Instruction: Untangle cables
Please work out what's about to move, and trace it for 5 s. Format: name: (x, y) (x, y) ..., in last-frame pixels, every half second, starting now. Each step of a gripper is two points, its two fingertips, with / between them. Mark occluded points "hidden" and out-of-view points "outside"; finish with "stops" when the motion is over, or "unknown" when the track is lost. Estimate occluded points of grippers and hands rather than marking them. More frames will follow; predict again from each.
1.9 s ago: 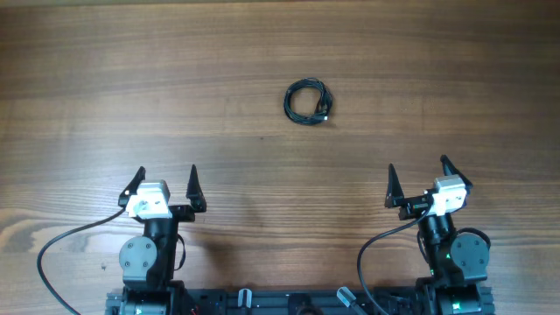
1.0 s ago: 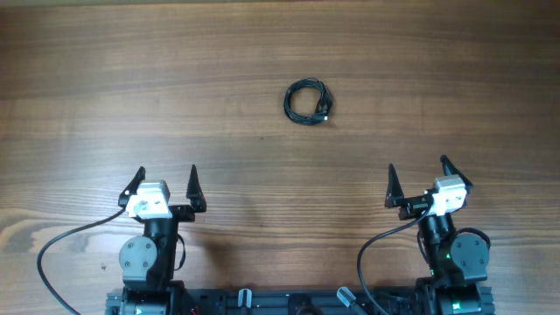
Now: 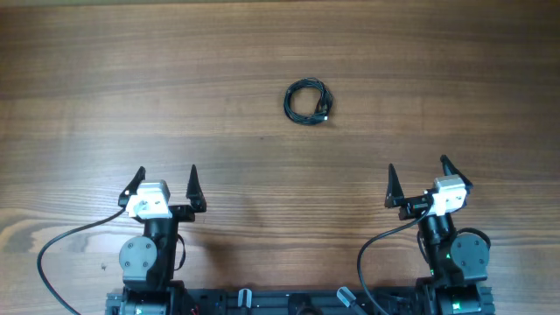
robot's left gripper: (145, 168)/(192, 166) (145, 168)/(192, 166) (145, 168)/(192, 166) (144, 168)/(191, 166) (127, 159)/(172, 157) (122, 89)/(179, 88) (119, 81)/(178, 83) (140, 84)/(193, 88) (194, 65)/(240, 74) (247, 70)/(288, 79) (281, 83)/(313, 100)
robot's right gripper: (392, 166)/(440, 157) (392, 166)/(440, 157) (392, 166)/(440, 157) (392, 166)/(440, 157) (392, 166)/(440, 157) (394, 163)/(444, 152) (450, 168)/(517, 158) (394, 72)/(444, 65) (400, 68)/(453, 60) (399, 72)/(446, 82) (383, 79)/(423, 81)

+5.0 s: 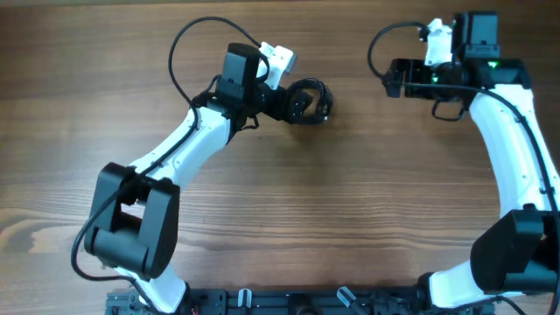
thin black cable: (309, 101) (309, 101) (311, 101) (313, 102) (305, 94) (293, 83) (286, 83) (284, 87) (295, 98) (317, 107) (332, 113)
thick black USB cable: (309, 101) (309, 101) (311, 101) (313, 102) (306, 98) (296, 92) (288, 92) (286, 97) (297, 107) (317, 112) (331, 115)
thin black cable: (309, 101) (309, 101) (311, 101) (313, 102) (307, 96) (298, 88) (291, 88) (290, 92) (308, 100) (343, 102) (366, 104)
robot's left gripper: (281, 83)/(313, 100) (265, 78)/(295, 91) (290, 95)/(314, 110) (297, 97)/(306, 103) (298, 101)/(298, 101) (286, 55)/(286, 55) (279, 48)/(279, 48) (282, 50)/(282, 50) (289, 58)/(289, 58) (241, 47)/(241, 47) (185, 49)/(215, 53)
robot's right gripper: (383, 79)/(423, 81) (382, 93)/(420, 98) (377, 92)/(413, 98) (377, 95)/(413, 101) (377, 98)/(413, 105) (379, 103)/(417, 108) (330, 119)/(352, 98) (313, 107)/(328, 86) (314, 86)/(315, 84) (375, 79)/(375, 79) (445, 95)/(445, 95)

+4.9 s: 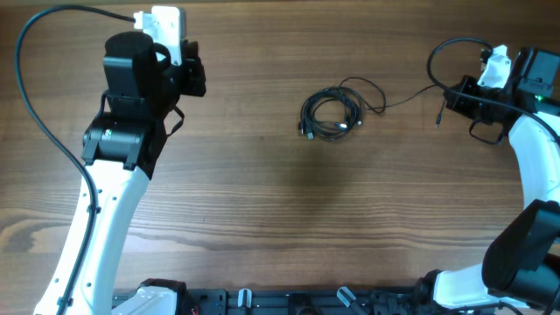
thin black cable: (332, 113) (332, 113) (332, 113) (328, 114) (343, 118) (358, 120) (373, 122) (382, 123) (353, 112) (286, 92) (241, 81)
thick black USB cable: (331, 115) (331, 115) (331, 115) (327, 116) (342, 119) (357, 120) (373, 121) (382, 122) (357, 112) (310, 99) (315, 122)
thin black cable: (367, 103) (359, 107) (354, 107) (350, 108) (359, 114) (372, 121) (385, 129) (393, 134) (378, 123) (359, 105) (372, 112)
robot's left gripper: (189, 44)/(197, 45) (251, 75)/(279, 84) (269, 74)/(297, 86) (269, 75)/(297, 87) (279, 90)/(306, 104) (332, 120)/(350, 140) (356, 128)/(368, 147) (363, 123)/(375, 138) (351, 118)/(351, 118) (251, 50)/(251, 51) (122, 43)/(122, 43)
robot's right gripper: (446, 93)/(446, 93) (425, 110)/(443, 118) (361, 102)/(390, 97) (352, 113)/(352, 113) (374, 102)/(374, 102) (391, 91)/(391, 91) (391, 94)/(391, 94) (391, 97)/(391, 97) (392, 99)/(393, 99) (413, 98)/(413, 98) (448, 108)/(448, 108)

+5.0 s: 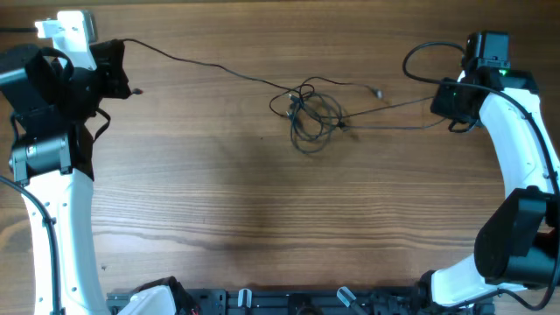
thin black cable: (241, 81) (243, 81) (254, 91) (265, 101) (272, 102) (277, 108) (280, 117) (281, 120) (283, 122) (273, 120) (229, 112)
thick black USB cable: (315, 122) (316, 119) (316, 119) (316, 119) (326, 117) (335, 123) (342, 133) (340, 139) (339, 141) (340, 133) (365, 116)
thin black cable: (372, 112) (367, 114) (365, 112) (364, 110) (361, 110) (366, 121) (376, 140) (377, 146) (376, 147) (371, 141) (361, 120)
robot's left gripper: (122, 43)/(122, 43) (133, 49)/(133, 49) (166, 51)/(166, 51) (177, 51)/(178, 52) (196, 75)/(208, 78) (291, 96)/(303, 104) (297, 83)/(316, 93) (316, 90)/(325, 104) (312, 89)/(327, 111) (324, 99)/(324, 99) (225, 54)/(225, 54)
robot's right gripper: (448, 108)/(448, 108) (436, 97)/(466, 109) (327, 96)/(354, 96) (319, 120)/(340, 123) (334, 109)/(334, 109) (352, 99)/(353, 99) (356, 117)/(356, 117) (344, 123)/(345, 123) (344, 124)/(344, 124) (345, 124)/(346, 124) (408, 108)/(409, 108)

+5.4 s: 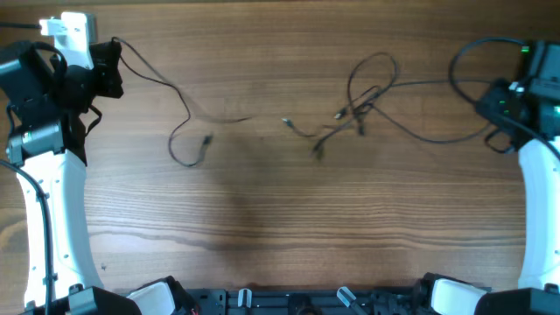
thin black cable: (171, 101) (171, 102) (173, 103) (198, 104) (239, 107) (248, 116) (257, 133) (265, 149) (265, 149) (271, 154) (275, 157)
thick black USB cable: (411, 112) (369, 120) (339, 130) (322, 138) (313, 140) stops
thin black cable: (357, 96) (366, 101) (371, 105) (373, 108) stops
robot's left gripper: (119, 46)/(119, 46) (141, 51)/(142, 51) (149, 54)/(149, 54) (164, 56)/(164, 56) (244, 62)/(245, 62) (260, 63)/(260, 63) (253, 59)/(258, 63) (222, 50)/(230, 54) stops
robot's right gripper: (505, 106)/(505, 106) (409, 102)/(410, 102) (281, 135)/(282, 134) (324, 120)/(357, 120) (296, 136)/(314, 118) (275, 111)/(289, 85) (271, 116)/(284, 104) (313, 154)/(336, 145) (317, 184)/(338, 165) (321, 199)/(342, 184) (322, 191)/(325, 190)

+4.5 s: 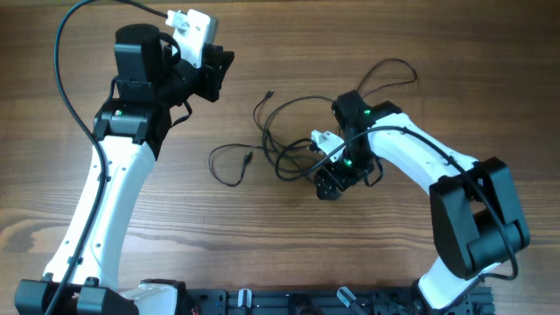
thin black cable: (271, 154) (275, 157) (279, 160) (279, 160) (278, 159) (289, 147) (413, 103) (536, 156) (550, 195) (548, 199) (547, 199)
robot's left gripper: (224, 51)/(232, 55) (224, 54)/(232, 57) (224, 56)/(233, 59) (224, 56)/(232, 60) (225, 56)/(232, 60) (224, 58)/(233, 62) (225, 67)/(233, 70) stops
robot's right gripper: (321, 199)/(342, 184) (322, 191)/(325, 190) (313, 173)/(330, 165) (336, 172)/(359, 169) (334, 188)/(353, 188) (332, 147)/(332, 147) (474, 58)/(474, 58) outside outside outside outside

